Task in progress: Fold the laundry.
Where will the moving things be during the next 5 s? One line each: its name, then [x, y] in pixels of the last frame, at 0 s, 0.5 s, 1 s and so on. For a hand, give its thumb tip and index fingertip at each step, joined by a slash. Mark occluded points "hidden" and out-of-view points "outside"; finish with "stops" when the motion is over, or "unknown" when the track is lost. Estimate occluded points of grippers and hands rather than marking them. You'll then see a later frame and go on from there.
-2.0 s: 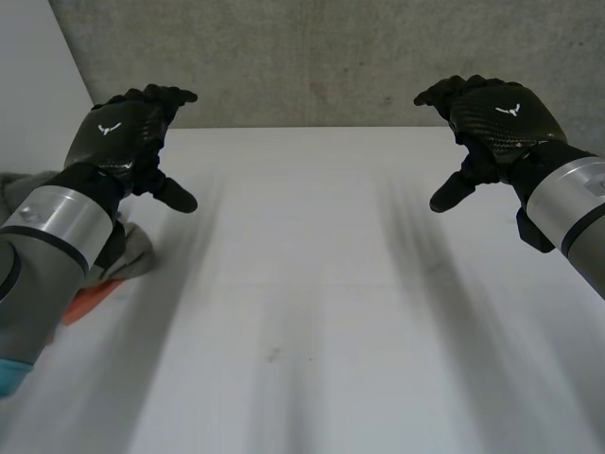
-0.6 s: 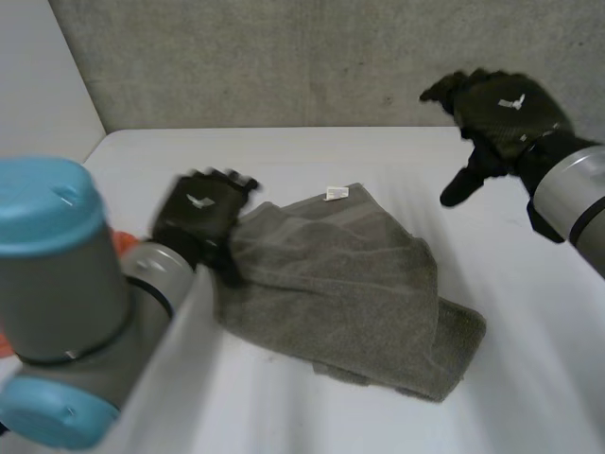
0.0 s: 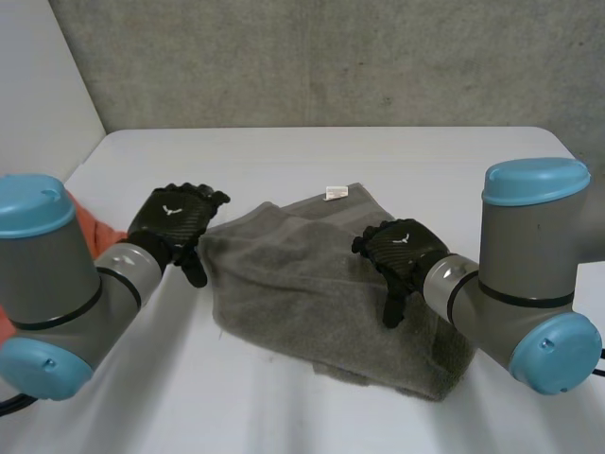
grey towel: [336, 288] [336, 288] [336, 288] [340, 246] [317, 241] [302, 247] [288, 252] [305, 261] [319, 179] [304, 128] [343, 258]
left robot hand: [200, 283]/[226, 199] [197, 256]/[229, 199] [199, 253]/[224, 214] [180, 180]/[194, 147] [185, 170]/[195, 137] [181, 167]/[190, 134] [176, 163]/[186, 130] [171, 187]/[181, 155] [150, 147]/[159, 122] [152, 124]/[163, 91] [194, 266]/[212, 214]
right robot hand: [390, 323]/[355, 248] [395, 352]/[358, 273] [402, 393]/[363, 307] [452, 241]/[439, 199] [427, 178]/[395, 107] [427, 193]/[402, 139] [426, 208]/[409, 170] [455, 213]/[436, 187] [499, 206]/[471, 184] outside [461, 301]/[444, 273]

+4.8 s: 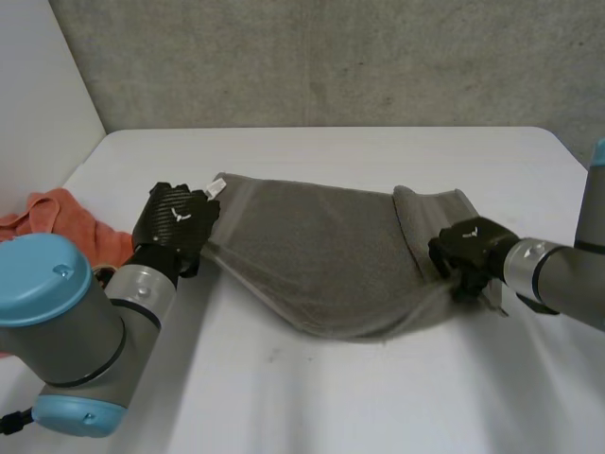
grey towel: [342, 257] [345, 258] [349, 259] [352, 260] [352, 254] [352, 250] [354, 247] [317, 194] [319, 102] [321, 9] [331, 218]
left robot hand: [195, 265]/[214, 213] [192, 268]/[211, 216] [189, 271]/[208, 219] [186, 274]/[205, 222] [182, 291]/[197, 239] [183, 313]/[200, 262] [180, 298]/[195, 260] [93, 161]/[108, 118] [97, 96]/[107, 63] [101, 30]/[106, 8] [173, 263]/[189, 219]
right robot hand: [457, 295]/[440, 267] [468, 311]/[450, 282] [480, 327]/[460, 297] [492, 342]/[470, 312] [499, 309]/[485, 279] [513, 279]/[503, 253] [515, 279]/[509, 259] [601, 168]/[586, 140] outside outside [508, 251]/[491, 233]

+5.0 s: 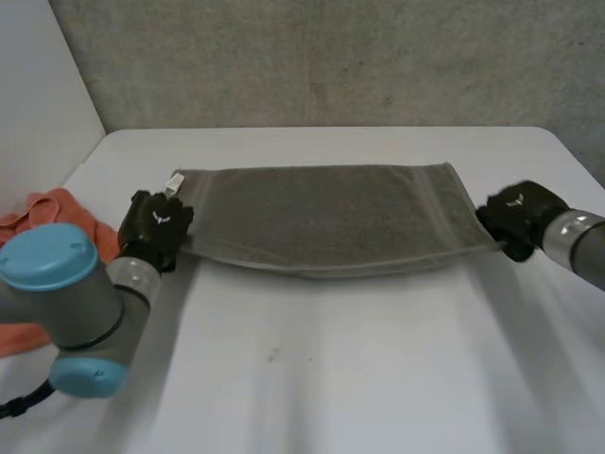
grey towel: [331, 218] [350, 315] [343, 295] [338, 279] [354, 281] [433, 290] [397, 293] [358, 295] [349, 296] [330, 297] [326, 301]
left robot hand: [173, 263]/[189, 219] [170, 369]/[199, 326] [168, 297]/[192, 235] [167, 251]/[187, 172] [169, 295]/[189, 209] [168, 298]/[188, 211] [184, 291]/[206, 202] [229, 287]/[257, 199] [251, 280]/[279, 190] [240, 274]/[262, 178] [289, 317]/[314, 227]
right robot hand: [508, 251]/[491, 233] [575, 340]/[548, 320] [537, 264]/[515, 215] [508, 228]/[488, 159] [510, 328]/[483, 270] outside outside [371, 344]/[330, 307] [419, 318]/[394, 284] [369, 289]/[334, 227] [384, 299]/[355, 219]

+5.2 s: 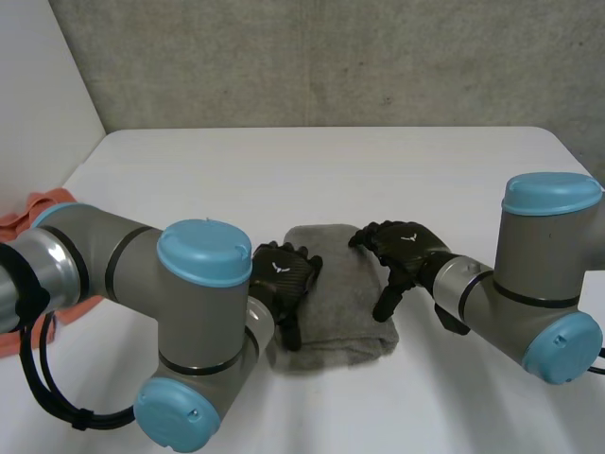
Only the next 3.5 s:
grey towel: [326, 301] [326, 301] [326, 301] [350, 278] [375, 255] [399, 232] [538, 199] [571, 197]
left robot hand: [293, 346]/[318, 261] [274, 311]/[306, 223] [292, 249]/[338, 143] [292, 255]/[339, 150] [291, 261]/[340, 157] [291, 268]/[341, 165] [290, 274]/[339, 173] [290, 270]/[337, 167]
right robot hand: [380, 317]/[352, 243] [381, 320]/[348, 246] [400, 338]/[383, 252] [409, 300]/[396, 232] [418, 261]/[409, 212] [427, 223]/[422, 192] [564, 209]/[567, 175] outside

